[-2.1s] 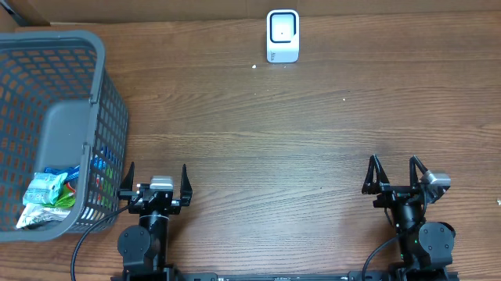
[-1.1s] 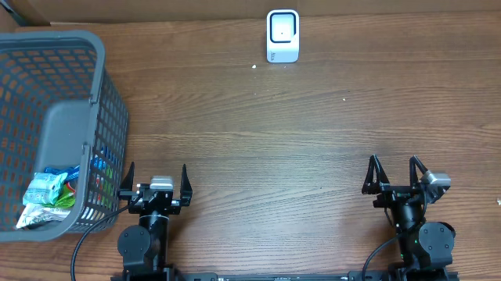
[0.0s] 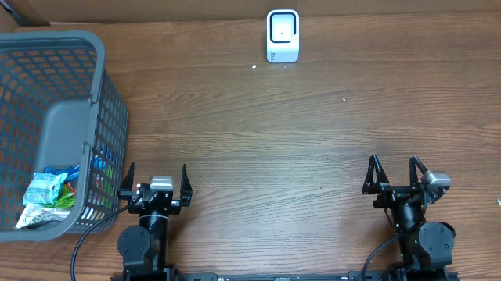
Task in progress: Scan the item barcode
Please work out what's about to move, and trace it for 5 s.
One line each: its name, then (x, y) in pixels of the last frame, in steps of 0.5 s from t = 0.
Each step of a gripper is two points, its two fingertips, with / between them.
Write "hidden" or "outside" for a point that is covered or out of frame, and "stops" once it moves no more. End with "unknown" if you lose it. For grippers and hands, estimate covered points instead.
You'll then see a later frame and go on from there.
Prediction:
robot's left gripper: (136, 164)/(179, 166) (136, 164)/(179, 166) (136, 163)/(179, 166) (148, 162)/(191, 167) (134, 133)/(183, 141) (113, 77)/(167, 85) (140, 84)/(186, 97) (82, 87)/(130, 69) (15, 151)/(47, 109) (43, 186)/(67, 149) (42, 199)/(60, 166)
robot's right gripper: (372, 157)/(409, 158) (372, 157)/(409, 158) (371, 157)/(409, 157) (371, 157)/(408, 157) (396, 149)/(442, 151) (411, 124)/(467, 122) (372, 80)/(420, 76) (352, 81)/(394, 79) (351, 84)/(393, 82) (343, 90)/(382, 90) (340, 95)/(378, 97)

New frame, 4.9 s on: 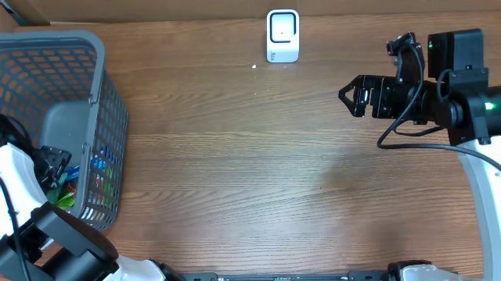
teal snack packet: (45, 188) hidden hidden hidden (84, 141) (83, 138) hidden hidden (65, 107) (154, 102) (243, 123)
long blue cookie packet: (75, 169) (75, 169) (79, 173) (74, 144) (92, 139) stops
robot's left gripper: (45, 203)/(62, 169) (51, 201)/(66, 176) (61, 187)/(61, 187) (49, 140)/(49, 140) (66, 129)/(67, 129) (58, 146)/(86, 117) (97, 152)/(104, 143) (79, 130)/(82, 127) (55, 100)/(56, 99) (154, 47)/(160, 46) (251, 116)/(252, 116)

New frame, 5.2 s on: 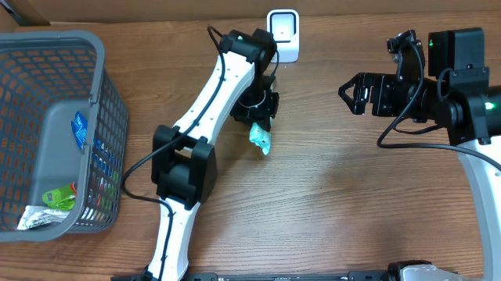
teal snack packet: (260, 137) (238, 144) stops
long blue cookie packet: (91, 142) (91, 142) hidden (91, 142) (91, 142) (91, 142) (90, 145) (89, 145) (88, 144) (69, 126) (45, 103)
robot's left gripper: (262, 128)/(263, 128) (229, 134)/(252, 136) (145, 68)/(186, 60) (22, 133)/(53, 104) (72, 153)/(91, 134) (92, 163)/(103, 151) (92, 153)/(92, 153) (30, 119)/(51, 96) (82, 160)/(101, 140) (95, 154)/(96, 154) (49, 112)/(49, 112)

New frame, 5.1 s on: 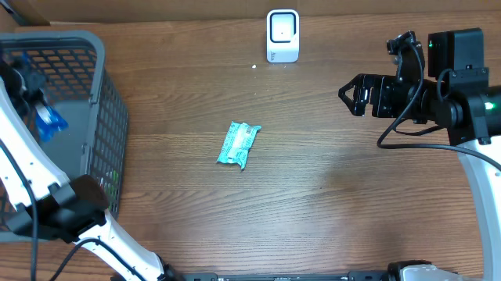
long blue cookie packet: (40, 98) (147, 72) (191, 116) (202, 145) stops
green snack bag: (75, 194) (75, 194) (75, 194) (75, 194) (75, 194) (75, 194) (75, 194) (75, 194) (103, 180) (173, 148) (244, 115)
robot's left gripper: (37, 94)/(37, 94) (155, 63)/(156, 62) (200, 122)/(201, 122) (183, 126)/(213, 123) (98, 64)/(137, 51) (22, 144)/(44, 118) (65, 196)/(80, 170) (85, 203)/(98, 181) (90, 187)/(90, 187) (59, 86)/(59, 86) (239, 99)/(239, 99)

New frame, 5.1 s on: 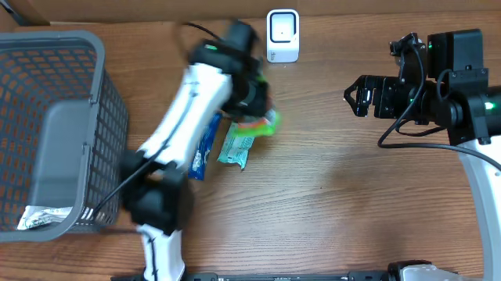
green snack bag: (258, 108) (267, 122) (276, 136) (281, 144) stops
white tube with gold cap: (56, 215) (56, 215) (56, 215) (56, 215) (56, 215) (56, 215) hidden hidden (94, 73) (242, 68) (311, 102)
robot's left gripper: (257, 110)/(257, 110) (263, 128)/(285, 131) (157, 56)/(191, 48) (35, 144)/(70, 106) (49, 200)/(67, 163) (71, 226)/(84, 192) (84, 216)/(86, 210) (55, 167)/(56, 166) (102, 77)/(102, 77) (257, 87)/(258, 87) (318, 136)/(319, 136)
robot's right gripper: (345, 95)/(385, 97) (346, 94)/(386, 96) (346, 94)/(386, 96) (346, 94)/(386, 96) (346, 94)/(386, 96) (346, 94)/(386, 97) (346, 95)/(386, 97) (340, 95)/(378, 98) (355, 77)/(391, 82) (424, 75)/(460, 94) (411, 89)/(446, 111)

